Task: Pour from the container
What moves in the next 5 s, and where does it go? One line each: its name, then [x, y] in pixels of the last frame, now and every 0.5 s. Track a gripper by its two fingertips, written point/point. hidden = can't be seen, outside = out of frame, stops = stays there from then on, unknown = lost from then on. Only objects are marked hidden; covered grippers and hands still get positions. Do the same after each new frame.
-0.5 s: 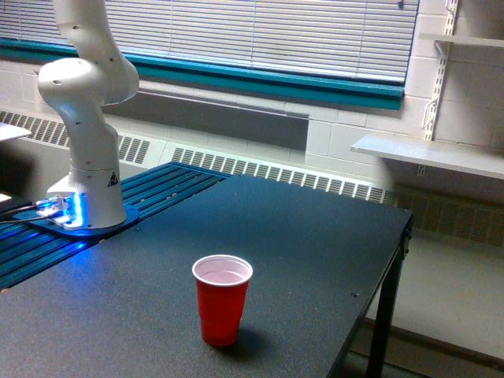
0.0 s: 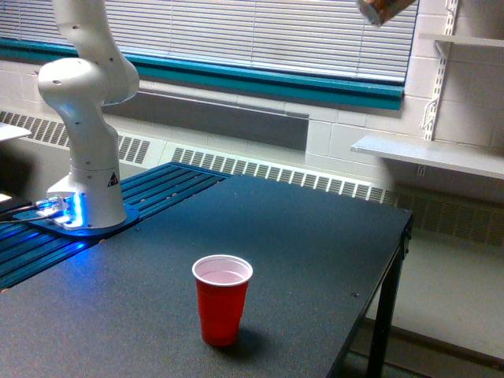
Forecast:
clear plastic container: [398, 0] [369, 20] [340, 41] [302, 63] [249, 92] [218, 120] [208, 151] [193, 172] [176, 187] [170, 196] [170, 207]
brown almonds: [388, 5] [358, 31] [328, 57] [288, 82] [233, 111] [201, 139] [191, 168] [177, 187] [159, 199] [154, 205] [155, 214]
gripper: outside [385, 3]/[385, 6] [351, 34]/[352, 37] [302, 71]/[304, 73] [247, 99]/[250, 102] [210, 125]/[213, 128] [203, 158]/[206, 160] [191, 180]/[194, 182] [173, 192]/[176, 194] [167, 200]/[169, 202] [167, 211]/[169, 213]

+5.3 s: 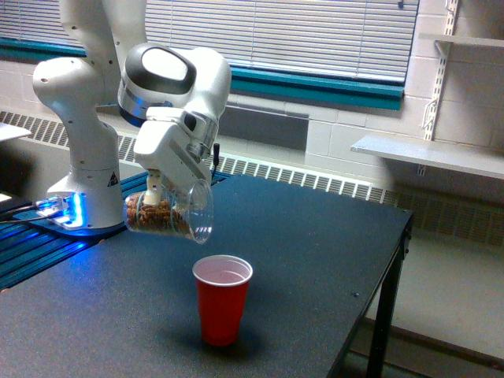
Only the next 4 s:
clear plastic container: [170, 211] [174, 216] [178, 220] [179, 222] [180, 221] [180, 218] [179, 215] [179, 211] [180, 206]
brown almonds: [156, 217] [160, 220] [165, 223] [175, 230] [181, 234] [181, 232] [186, 236] [198, 243] hidden
gripper: [167, 214]/[169, 215] [169, 217]/[171, 218] [175, 221]/[176, 222] [175, 222]/[176, 224] [177, 219]/[178, 221] [176, 216]/[178, 218] [177, 213]/[178, 215] [176, 210]/[177, 212] [177, 203]/[178, 205]

